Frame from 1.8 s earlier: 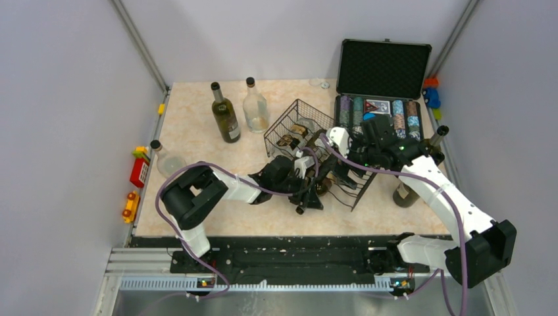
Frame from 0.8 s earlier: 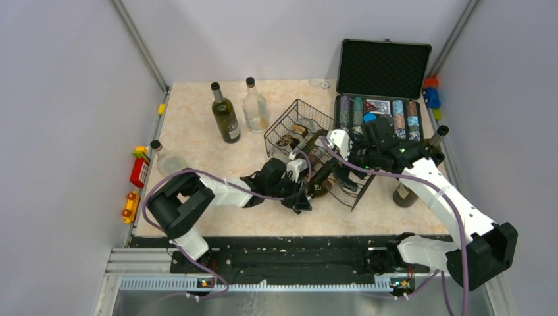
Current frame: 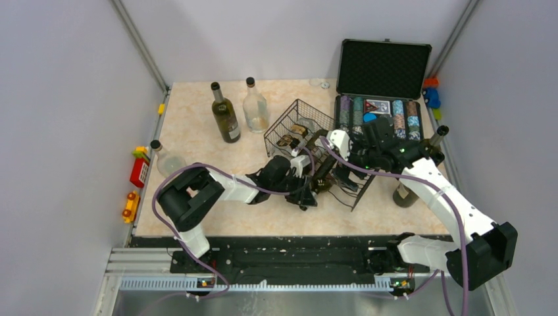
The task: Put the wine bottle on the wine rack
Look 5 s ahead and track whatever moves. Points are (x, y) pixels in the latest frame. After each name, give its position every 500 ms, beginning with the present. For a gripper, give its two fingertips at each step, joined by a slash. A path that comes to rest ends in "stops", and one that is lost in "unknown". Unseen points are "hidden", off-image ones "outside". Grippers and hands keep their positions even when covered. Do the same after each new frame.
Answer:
robot's left gripper: (313, 203)/(317, 205) (311, 203)/(316, 205) (311, 203)/(319, 208) (307, 199)/(318, 209) (306, 189)/(314, 206) (273, 143)/(288, 161) (214, 108)/(238, 111) (205, 98)/(229, 98) (208, 89)/(228, 89) (212, 91)/(229, 91) (214, 91)/(228, 90)
robot's right gripper: (339, 183)/(347, 159) (339, 183)/(347, 159) (338, 184)/(347, 160) (339, 185)/(347, 160) (340, 182)/(348, 157) (335, 173)/(346, 147) (329, 178)/(340, 153) stops

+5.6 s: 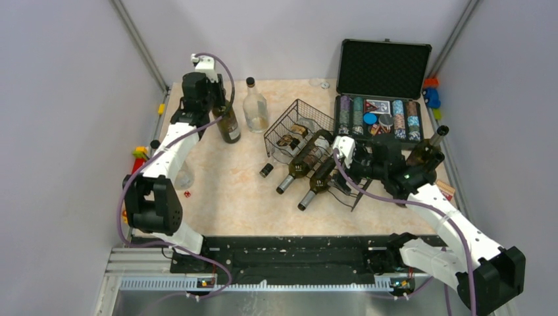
green wine bottle with brown and white label: (225, 117) (224, 126) (228, 130) (243, 131) (266, 127) (279, 122) (282, 123) (283, 124) (290, 132) (299, 141) (303, 144)
robot's left gripper: (216, 91)/(224, 91) (214, 101)/(222, 101) (213, 102)/(221, 102) (224, 100)/(232, 99) (246, 94)/(251, 92) (258, 90)/(262, 88) (261, 93)/(264, 90) (262, 94)/(265, 92) (263, 104)/(269, 103) (243, 112)/(260, 118) (228, 120)/(248, 131)
robot's right gripper: (329, 181)/(339, 156) (329, 182)/(339, 157) (324, 177)/(334, 152) (303, 163)/(311, 137) (287, 153)/(296, 129) (286, 149)/(297, 127) (287, 149)/(298, 128) (289, 151)/(298, 134) (299, 158)/(307, 139) (315, 167)/(323, 147) (321, 165)/(329, 145)

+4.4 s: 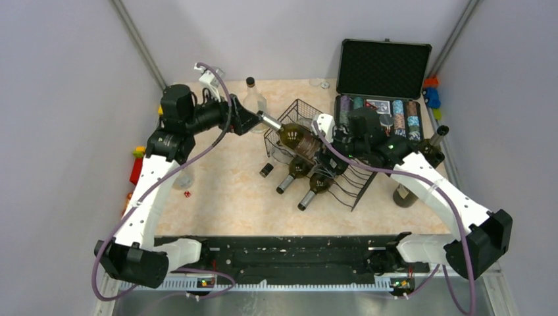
green wine bottle with brown and white label: (299, 141) (302, 143) (305, 149) (305, 160) (306, 165) (307, 166) (307, 167) (308, 169) (305, 170) (299, 173) (288, 185)
robot's left gripper: (245, 111)/(261, 117) (229, 120)/(249, 130) (235, 118)/(250, 143) (266, 131)/(266, 161) (279, 141)/(273, 166) (275, 145)/(269, 164) (276, 146)/(271, 162) (277, 153)/(274, 162) (273, 157)/(270, 166) (255, 163)/(254, 172) (247, 184)/(246, 193)
robot's right gripper: (313, 167)/(321, 147) (321, 163)/(329, 144) (319, 177)/(324, 159) (317, 187)/(319, 170) (317, 190)/(318, 173) (318, 192)/(318, 175) (319, 192)/(319, 175) (321, 193)/(322, 176) (320, 194)/(321, 173) (324, 190)/(327, 166) (333, 184)/(340, 162)

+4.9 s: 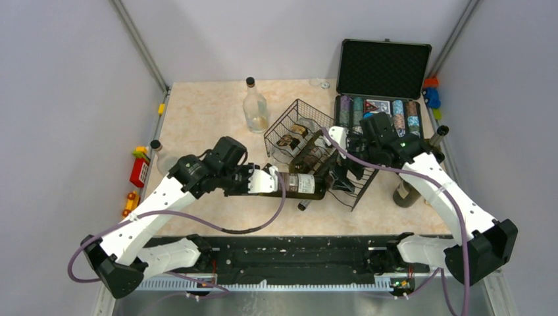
green wine bottle with brown and white label: (288, 183) (289, 200) (294, 208) (304, 214) (307, 214) (306, 210) (302, 200) (304, 197) (307, 196) (309, 198) (311, 200)
black wire wine rack: (321, 154) (321, 154) (321, 154) (321, 154) (317, 152) (311, 148) stops
dark wine bottle with silver neck: (305, 159) (305, 159) (305, 159) (305, 159) (302, 157) (296, 152) stops
dark wine bottle with silver neck: (325, 175) (325, 175) (325, 175) (325, 175) (321, 173) (315, 168) (312, 165) stops
clear bottle with black and gold label: (289, 143) (289, 143) (289, 143) (289, 143) (285, 141) (279, 137) stops
robot's left gripper: (246, 180)/(246, 189) (249, 200)/(249, 209) (255, 207)/(254, 215) (267, 217)/(268, 226) (272, 222)/(274, 230) (272, 221)/(275, 228) (267, 213)/(271, 220) (271, 213)/(275, 220) (280, 216)/(285, 221) (284, 221)/(289, 226) (285, 226)/(290, 230)
robot's right gripper: (332, 187)/(338, 163) (342, 173)/(348, 162) (342, 177)/(345, 170) (338, 174)/(338, 174) (333, 172)/(333, 172) (324, 168)/(325, 168) (320, 166)/(321, 165) (312, 163)/(319, 152) (315, 166)/(322, 151) (319, 168)/(327, 153) (320, 168)/(327, 152)

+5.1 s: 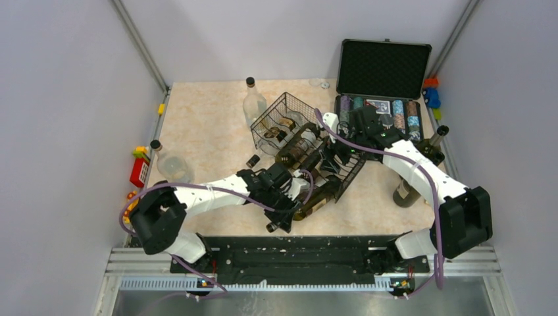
green wine bottle with brown and white label: (312, 201) (314, 202) (316, 203) (317, 202) (318, 202) (322, 202) (326, 200) (330, 193) (332, 192) (333, 188) (335, 186)
robot's left gripper: (285, 227)/(290, 232) (287, 232)/(292, 236) (290, 232)/(295, 237) (290, 233)/(295, 238) (291, 232)/(296, 238) (294, 236)/(300, 243) (299, 233)/(305, 239) (306, 226)/(312, 232) (308, 224)/(315, 230) (311, 218)/(318, 224) (310, 217)/(317, 223)
robot's right gripper: (320, 168)/(327, 152) (320, 168)/(327, 152) (321, 170)/(328, 154) (324, 176)/(330, 162) (324, 175)/(328, 166) (324, 174)/(327, 166) (324, 174)/(327, 166) (323, 175)/(328, 165) (327, 173)/(336, 158) (334, 171)/(345, 155) (345, 156)/(358, 141)

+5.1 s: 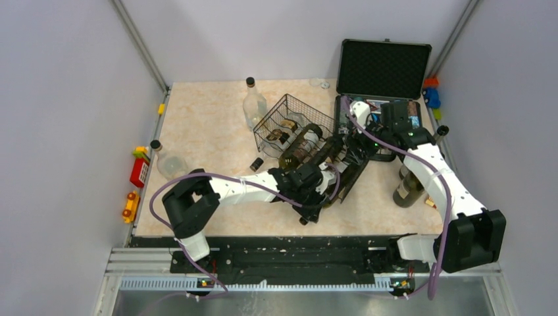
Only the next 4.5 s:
robot's left gripper: (311, 216)/(317, 221) (320, 208)/(327, 213) (323, 207)/(331, 213) (322, 206)/(333, 215) (318, 200)/(333, 216) (315, 183)/(328, 205) (294, 148)/(310, 170) (288, 144)/(305, 165) stops
robot's right gripper: (347, 155)/(360, 140) (350, 155)/(364, 140) (352, 156)/(366, 142) (352, 157)/(366, 142) (352, 158)/(366, 143) (357, 145)/(375, 130) (363, 139)/(383, 123) (394, 138)/(420, 125) (425, 150)/(456, 149) (426, 162)/(448, 163)

